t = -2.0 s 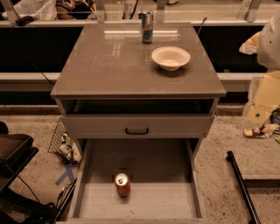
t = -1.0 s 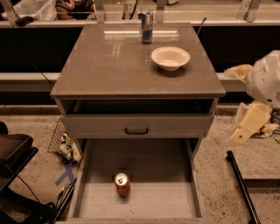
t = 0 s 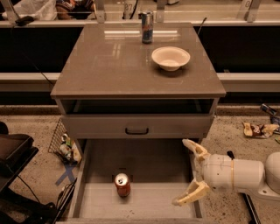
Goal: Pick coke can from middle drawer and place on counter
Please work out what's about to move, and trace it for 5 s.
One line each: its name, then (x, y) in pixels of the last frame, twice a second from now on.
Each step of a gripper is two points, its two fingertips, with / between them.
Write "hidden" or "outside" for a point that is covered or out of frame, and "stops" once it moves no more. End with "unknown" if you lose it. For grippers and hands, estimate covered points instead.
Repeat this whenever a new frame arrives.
robot gripper with yellow fingers: (183, 141)/(173, 203) (178, 143)/(166, 204) (167, 151)/(156, 209) (153, 162)/(145, 216) (145, 168)/(135, 218) (142, 165)/(132, 212) (140, 164)/(129, 208) (138, 164)/(126, 207) (134, 163)/(122, 204) (124, 170)/(116, 198) (120, 174)/(115, 193)

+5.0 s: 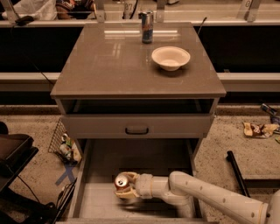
red coke can: (123, 186) (122, 186) (122, 186) (130, 178) (142, 164) (145, 145) (139, 124) (127, 98) (114, 83) (106, 70) (103, 49)
robot gripper with yellow fingers: (120, 174)/(115, 193) (119, 174)/(114, 193) (119, 174)/(114, 193) (126, 166)/(122, 186) (138, 150)/(133, 170) (142, 130)/(136, 151) (136, 108)/(129, 129) (124, 81)/(115, 101) (112, 66)/(102, 86) (104, 54)/(94, 73) (101, 33)/(91, 50)

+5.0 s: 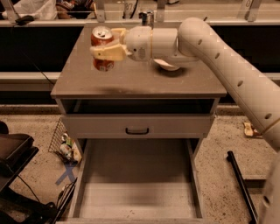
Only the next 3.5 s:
red coke can: (103, 49) (101, 36) (100, 33) (99, 35) (98, 36) (95, 41) (94, 48) (93, 49)
robot gripper with yellow fingers: (101, 33)/(91, 50) (99, 22)/(89, 35) (97, 20)/(88, 31) (96, 22)/(87, 32) (95, 25)/(86, 32) (91, 30)/(82, 37) (91, 37)/(82, 45) (89, 37)/(80, 45)

